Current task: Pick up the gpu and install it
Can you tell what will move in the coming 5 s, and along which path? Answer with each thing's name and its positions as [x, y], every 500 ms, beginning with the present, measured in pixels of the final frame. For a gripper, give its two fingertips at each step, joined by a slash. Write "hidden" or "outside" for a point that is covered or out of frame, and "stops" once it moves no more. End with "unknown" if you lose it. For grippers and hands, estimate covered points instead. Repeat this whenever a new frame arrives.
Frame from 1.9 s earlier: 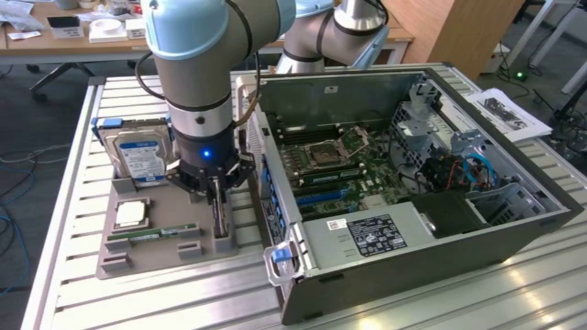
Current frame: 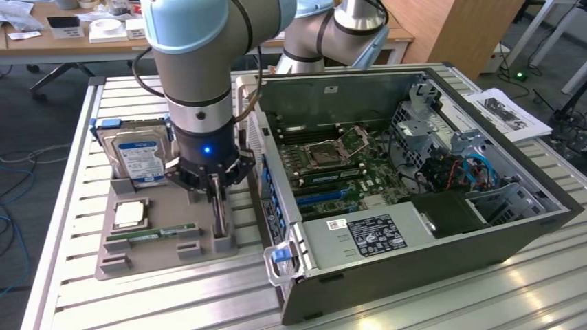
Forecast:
graphics card: [216, 197] [216, 192] [216, 187] [215, 180] [214, 171] [213, 162] [212, 153] [211, 145] [210, 137] [210, 129] [209, 121]
gripper: [223, 198]/[213, 200] [222, 194]/[212, 196] [222, 189]/[211, 191] [221, 183]/[210, 184] [220, 174]/[209, 176] [219, 166]/[208, 167] [218, 157]/[206, 159] [217, 150]/[205, 151] [217, 142]/[205, 143] [216, 136]/[204, 137] [216, 127]/[203, 129]

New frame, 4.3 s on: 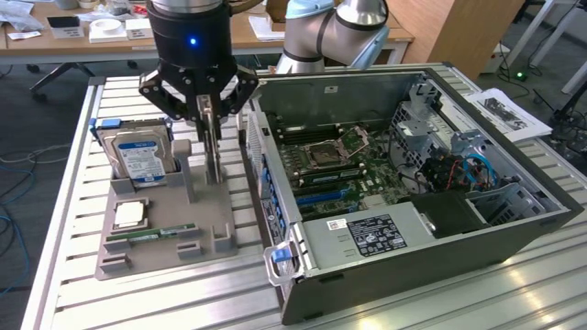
graphics card: [210, 132] [209, 124] [208, 116] [208, 109] [207, 103] [208, 103] [212, 102] [218, 102] [224, 101] [232, 100] [241, 99]
gripper: [217, 138]/[204, 140] [216, 131]/[203, 132] [215, 123]/[202, 124] [214, 115]/[201, 116] [214, 109]/[200, 110] [214, 109]/[200, 110] [218, 109]/[204, 110] [224, 108]/[210, 109] [228, 107]/[215, 109] [237, 106]/[224, 107] [246, 104]/[233, 105]

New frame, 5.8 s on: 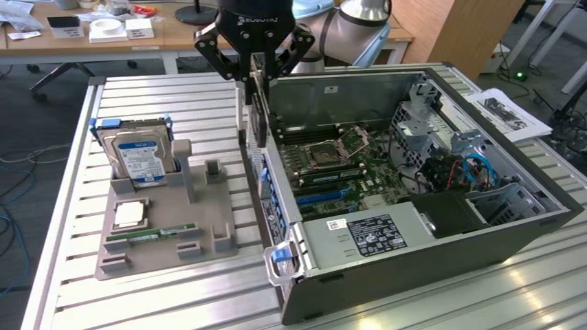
graphics card: [257, 97] [267, 96] [277, 96] [287, 95] [294, 94] [302, 94] [313, 92] [328, 91] [344, 89] [360, 87] [373, 85]
gripper: [261, 102]/[248, 103] [270, 101]/[258, 102] [280, 100]/[268, 101] [289, 98]/[277, 99] [296, 97]/[284, 98] [303, 96]/[292, 97] [313, 94]/[301, 95] [331, 91]/[320, 92] [344, 89]/[334, 89] [363, 86]/[352, 86] [374, 84]/[364, 85]

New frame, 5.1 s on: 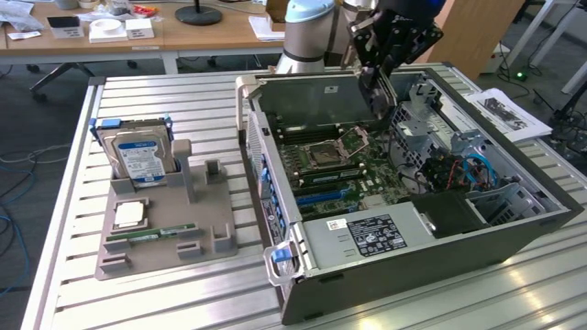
graphics card: [375, 85] [387, 84] [397, 83] [406, 83] [410, 84] [412, 86] [414, 89] [414, 92] [413, 95] [412, 97] [411, 100]
gripper: [377, 84]/[367, 85] [388, 83]/[378, 84] [399, 82]/[389, 83] [408, 81]/[398, 82] [413, 81]/[404, 82] [414, 82]/[404, 82] [417, 87]/[408, 88] [417, 91]/[407, 92] [416, 95]/[406, 96] stops

